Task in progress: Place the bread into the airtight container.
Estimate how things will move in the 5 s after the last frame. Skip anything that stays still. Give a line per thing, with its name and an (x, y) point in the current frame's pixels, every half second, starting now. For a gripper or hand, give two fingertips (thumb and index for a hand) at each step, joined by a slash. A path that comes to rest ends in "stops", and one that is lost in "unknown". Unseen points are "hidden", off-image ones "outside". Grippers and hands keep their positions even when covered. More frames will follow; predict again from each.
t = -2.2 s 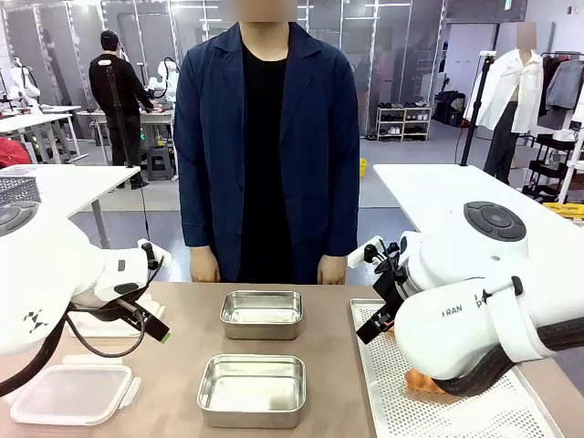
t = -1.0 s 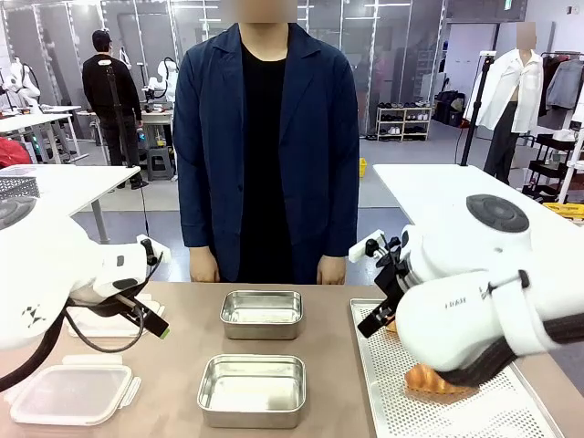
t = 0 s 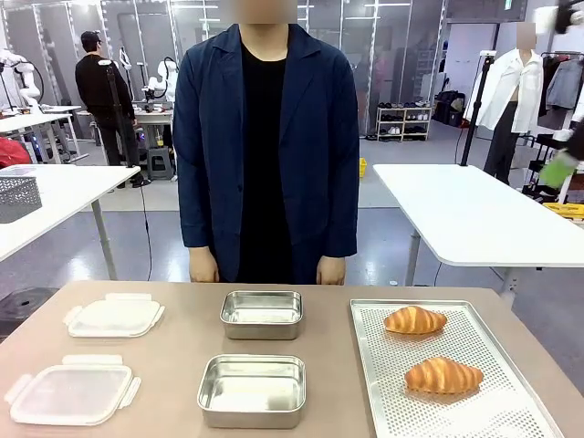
robot's right gripper: (570, 160)/(546, 180) outside outside outside (513, 189)/(544, 231) (481, 258)/(509, 300) (481, 256)/(508, 298) (465, 292)/(491, 332) (445, 325)/(465, 362) (438, 342)/(454, 378) (440, 349)/(453, 385)

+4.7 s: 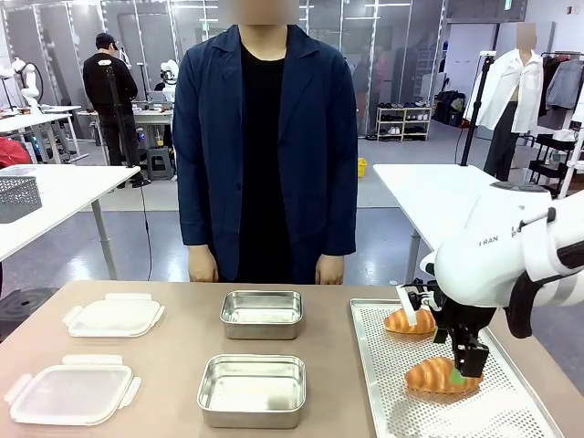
large croissant: (443, 376) (443, 376) (443, 376) (442, 374) (441, 362) (411, 340) (338, 333) (274, 346) (257, 364) (253, 376) (253, 384)
robot's right gripper: (440, 345)/(454, 381) (440, 354)/(453, 390) (438, 356)/(451, 391) (437, 366)/(446, 390) (436, 362)/(443, 381) (415, 336)/(420, 355) (330, 324)/(331, 343) (274, 344)/(271, 363) (259, 362)/(254, 382) (259, 362)/(250, 393) (259, 357)/(249, 392)

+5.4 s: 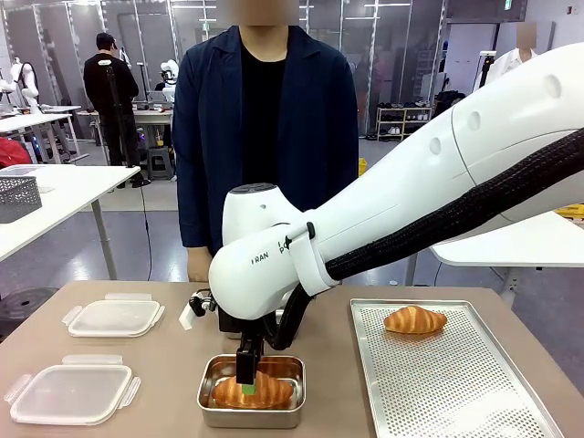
large translucent plastic lid: (73, 392) (73, 392) (73, 392) (73, 392) (73, 392) (73, 392) (73, 392) (127, 365) (182, 337) (236, 309) (252, 378)
hand on the left: (215, 282)/(209, 289) (214, 281)/(208, 288) (214, 280)/(207, 288) (213, 280)/(207, 288) (208, 278)/(201, 287) (182, 274)/(176, 282) (157, 269)/(151, 278) (166, 277)/(160, 288) (176, 286)/(169, 298) (185, 294)/(177, 308) (202, 371)/(186, 379)
hand on the right: (316, 284)/(322, 291) (316, 284)/(322, 291) (315, 284)/(322, 291) (315, 284)/(321, 291) (306, 281)/(311, 289) (264, 266)/(263, 276) (222, 251)/(214, 263) (246, 269)/(242, 283) (270, 286)/(269, 303) (294, 304)/(297, 323) (300, 385)/(310, 395)
robot's right gripper: (260, 356)/(250, 391) (260, 357)/(250, 392) (260, 357)/(250, 392) (262, 351)/(251, 385) (303, 288)/(287, 317) (407, 264)/(386, 288) (455, 272)/(442, 297) (436, 279)/(427, 304) (439, 278)/(431, 303) (445, 259)/(441, 285) outside

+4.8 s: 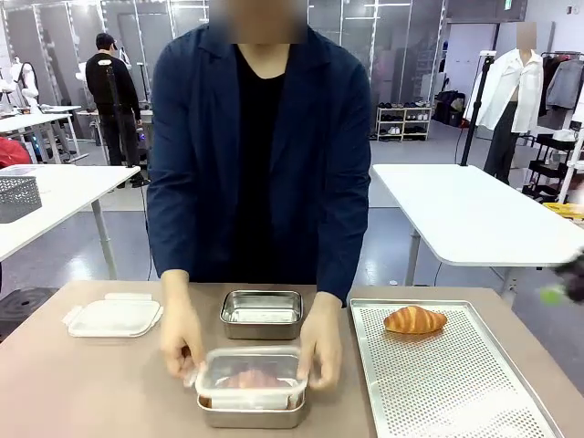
hand on the left: (201, 368)/(186, 377) (203, 377)/(186, 383) (240, 347)/(241, 402) (240, 362)/(207, 421) (207, 366)/(190, 408) (154, 297)/(166, 309) (205, 279)/(199, 288) (215, 280)/(209, 288) (228, 278)/(221, 285) (237, 276)/(230, 281) (227, 278)/(221, 283)
hand on the right: (301, 378)/(314, 386) (297, 397)/(305, 409) (266, 348)/(245, 391) (269, 368)/(281, 423) (312, 378)/(312, 407) (372, 275)/(375, 289) (328, 261)/(329, 266) (326, 273)/(330, 279) (329, 281)/(335, 287) (336, 281)/(342, 287) (326, 281)/(333, 286)
robot's right gripper: (556, 275)/(545, 297) outside outside outside outside outside outside outside outside (521, 234)/(530, 270) (435, 252)/(450, 285)

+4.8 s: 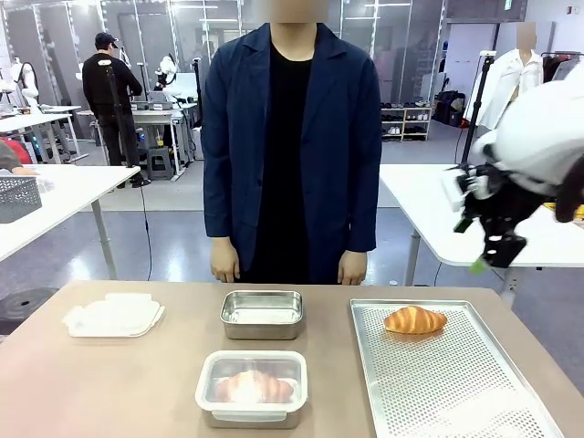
small croissant: (415, 320) (415, 320) (415, 320) (415, 320) (415, 320) (415, 320) (415, 320) (415, 320) (416, 318) (417, 298) (406, 272)
hand on the left: (237, 276)/(231, 282) (213, 279)/(207, 284) (208, 280)/(202, 286) (214, 281)/(208, 287) (217, 281)/(210, 287) (218, 281)/(212, 287) (219, 280)/(213, 286) (220, 279)/(214, 285) (221, 279)/(214, 285) (219, 279)/(212, 284) (215, 278)/(208, 283)
hand on the right: (339, 281)/(346, 287) (307, 280)/(313, 286) (309, 280)/(316, 286) stops
robot's right gripper: (460, 234)/(474, 270) (426, 276)/(442, 307) (428, 280)/(443, 310) (416, 280)/(425, 308) (404, 284)/(412, 309) (409, 295)/(418, 317) (410, 304)/(418, 326) (410, 313)/(417, 331) (412, 319)/(416, 330) (414, 300)/(418, 311) (405, 272)/(407, 282)

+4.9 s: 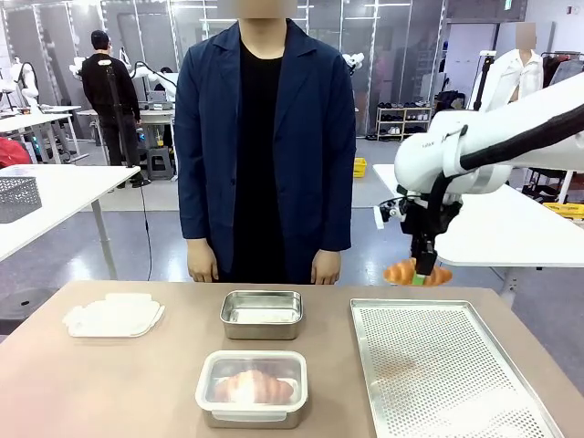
small croissant: (417, 273) (362, 267) (319, 278) (275, 288) (264, 301) (261, 314) (259, 322) stops
robot's right gripper: (413, 274)/(415, 285) (360, 269)/(358, 278) (306, 276)/(300, 286) (275, 288)/(267, 298) (269, 304)/(261, 315) (271, 296)/(259, 313) (273, 291)/(261, 311) (272, 292)/(260, 311) (272, 292)/(260, 311) (279, 286)/(266, 306) (328, 233)/(308, 246)

